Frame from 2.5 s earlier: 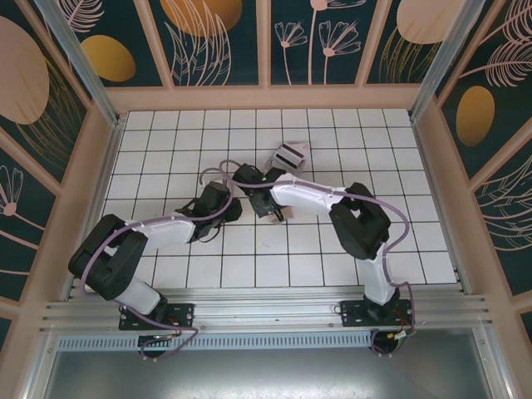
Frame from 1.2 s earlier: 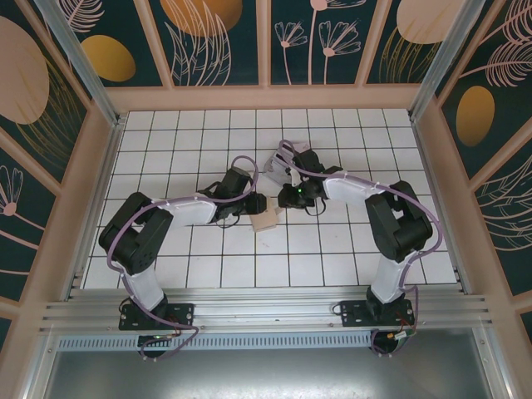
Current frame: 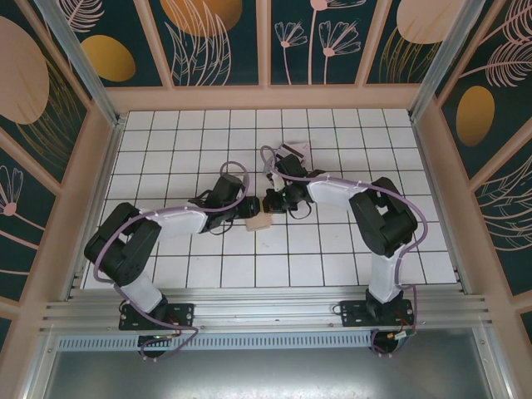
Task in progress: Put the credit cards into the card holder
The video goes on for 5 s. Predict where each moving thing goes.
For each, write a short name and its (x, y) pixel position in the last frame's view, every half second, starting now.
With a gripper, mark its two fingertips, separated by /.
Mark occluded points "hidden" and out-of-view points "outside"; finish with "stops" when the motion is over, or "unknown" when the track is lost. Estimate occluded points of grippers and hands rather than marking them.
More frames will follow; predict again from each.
beige card holder: (258, 214) (259, 212) (261, 208) (263, 207) stops
robot's left gripper: (246, 205)/(257, 205) (238, 216)/(251, 215) (248, 209)/(255, 208) (250, 208)/(256, 207) stops

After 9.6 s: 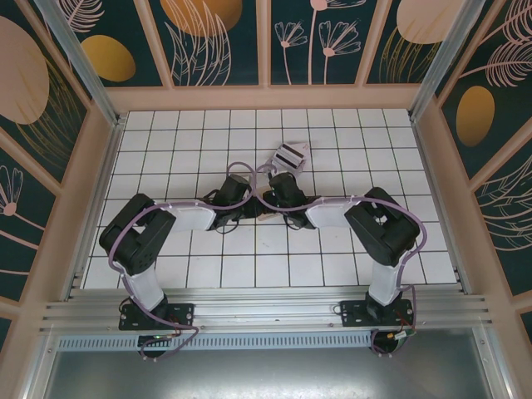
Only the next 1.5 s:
robot's left gripper: (253, 206)/(261, 205) (227, 171)/(243, 169) (142, 193)/(167, 176) (120, 194)/(147, 178)
robot's right gripper: (267, 198)/(268, 197) (278, 176)/(292, 176) (361, 166)/(385, 175) (381, 182)/(408, 197)

